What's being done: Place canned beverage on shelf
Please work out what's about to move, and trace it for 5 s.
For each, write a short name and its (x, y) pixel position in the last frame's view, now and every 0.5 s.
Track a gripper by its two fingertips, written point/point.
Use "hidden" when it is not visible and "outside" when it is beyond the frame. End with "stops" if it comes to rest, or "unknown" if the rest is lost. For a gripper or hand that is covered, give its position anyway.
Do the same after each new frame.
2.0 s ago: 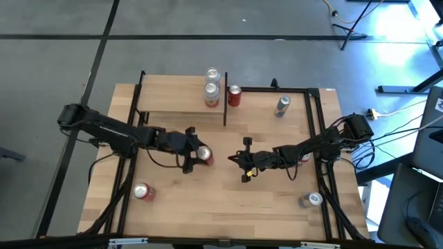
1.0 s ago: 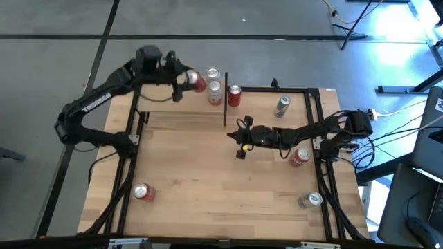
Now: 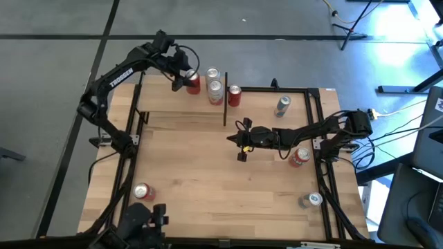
red soda can: (235, 96) (235, 96) (235, 96) (235, 96) (235, 96) (235, 96) (235, 96) (234, 96) (234, 96) (235, 97) (234, 113)
robot's left gripper: (195, 73)/(195, 83) (197, 74)/(197, 83) (196, 70)/(196, 83) (195, 68)/(194, 82) (203, 105)/(201, 120) (198, 127)/(197, 143) (199, 134)/(197, 150) stops
robot's right gripper: (227, 138)/(227, 138) (227, 138)/(227, 138) (227, 138)/(227, 138) (228, 135)/(228, 135) (239, 115)/(239, 115) (241, 100)/(243, 97) (239, 93)/(248, 83) (230, 90)/(238, 80) (229, 96)/(236, 86) (230, 94)/(235, 87) (231, 115)/(235, 106)

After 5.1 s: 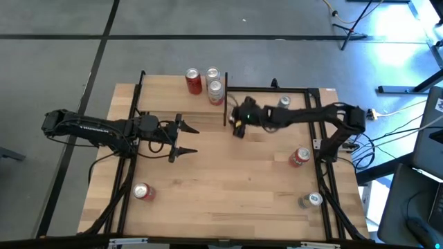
red soda can: (234, 118) (222, 139) (213, 145) (214, 147) (214, 147) (214, 147) (214, 150) (212, 157) (210, 163) stops
robot's left gripper: (200, 134)/(198, 150) (198, 132)/(198, 148) (195, 132)/(199, 146) (196, 133)/(199, 147) (206, 136)/(208, 150) (215, 136)/(218, 150) (216, 137)/(218, 151) (217, 140)/(219, 152) (215, 156)/(211, 168) (214, 154)/(210, 169) (209, 152)/(207, 168)
robot's right gripper: (230, 120)/(234, 111) (217, 144)/(219, 133) (209, 147)/(212, 135) (208, 149)/(211, 133) (226, 149)/(228, 132) (235, 143)/(240, 127) stops

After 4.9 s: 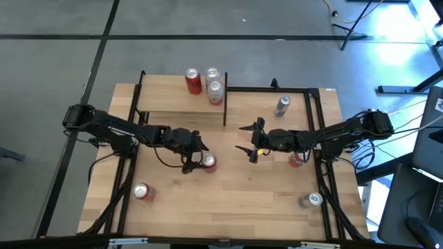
red soda can: (209, 163) (209, 163) (210, 163) (210, 164) (205, 154) (199, 117) (196, 102) (194, 94) stops
robot's left gripper: (209, 152)/(206, 167) (209, 149)/(209, 165) (210, 151)/(211, 167) (210, 154)/(209, 170) (206, 146)/(204, 158) (196, 109)/(197, 121) (194, 93)/(194, 104) (192, 86)/(193, 96) (194, 86)/(195, 97) (194, 83)/(195, 96) (195, 77)/(197, 92)

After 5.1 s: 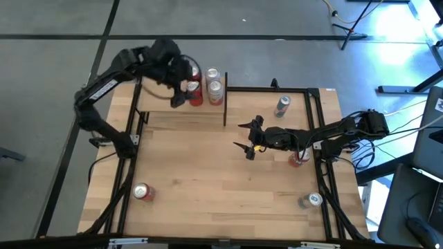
red soda can with white lettering: (144, 192) (144, 192) (144, 192) (144, 192) (144, 192) hidden hidden (152, 188) (171, 174) (179, 165) hidden
robot's left gripper: (196, 83)/(197, 99) (189, 126)/(190, 141) (186, 146)/(190, 160) (168, 161)/(175, 174) (146, 175)/(156, 186) (136, 183)/(148, 192) (134, 187)/(146, 196) (143, 183)/(149, 193) (170, 163)/(170, 175) (179, 157)/(175, 168) (183, 161)/(176, 173)
robot's right gripper: (234, 142)/(238, 126) (233, 142)/(238, 126) (234, 154)/(235, 138) (233, 160)/(233, 143) (230, 156)/(231, 139) (229, 158)/(229, 140) (229, 159)/(229, 141) (229, 159)/(229, 141) (229, 159)/(229, 142) (228, 163)/(227, 147) (229, 165)/(227, 148)

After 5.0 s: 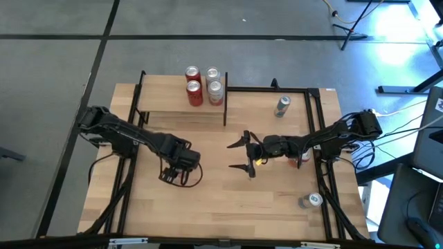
robot's left gripper: (182, 161)/(176, 173) (179, 159)/(174, 175) (182, 153)/(186, 169) (172, 149)/(179, 164) (175, 154)/(182, 169) (176, 156)/(182, 171) (178, 161)/(182, 173) (177, 148)/(178, 159) (176, 116)/(177, 128) (169, 100)/(171, 111) (175, 80)/(178, 89)

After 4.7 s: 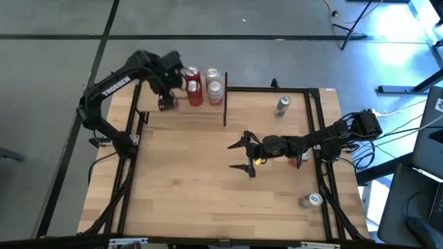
red soda can with white lettering: (171, 98) (174, 91) (175, 84) (173, 82) stops
robot's left gripper: (167, 93)/(170, 103) (173, 78)/(177, 86) (172, 78)/(176, 87) (171, 77)/(175, 86) (169, 80)/(173, 89) (169, 79)/(174, 91) (168, 72)/(172, 86) (173, 59)/(178, 74) (182, 85)/(185, 100) (187, 131)/(190, 146) (200, 167)/(197, 182)
robot's right gripper: (229, 166)/(227, 149) (229, 165)/(228, 148) (229, 164)/(228, 147) (230, 165)/(228, 148) (230, 166)/(228, 149) (230, 167)/(228, 150) (230, 167)/(228, 150) (230, 166)/(228, 149) (233, 163)/(232, 145) (262, 159)/(266, 142) (289, 153)/(300, 141)

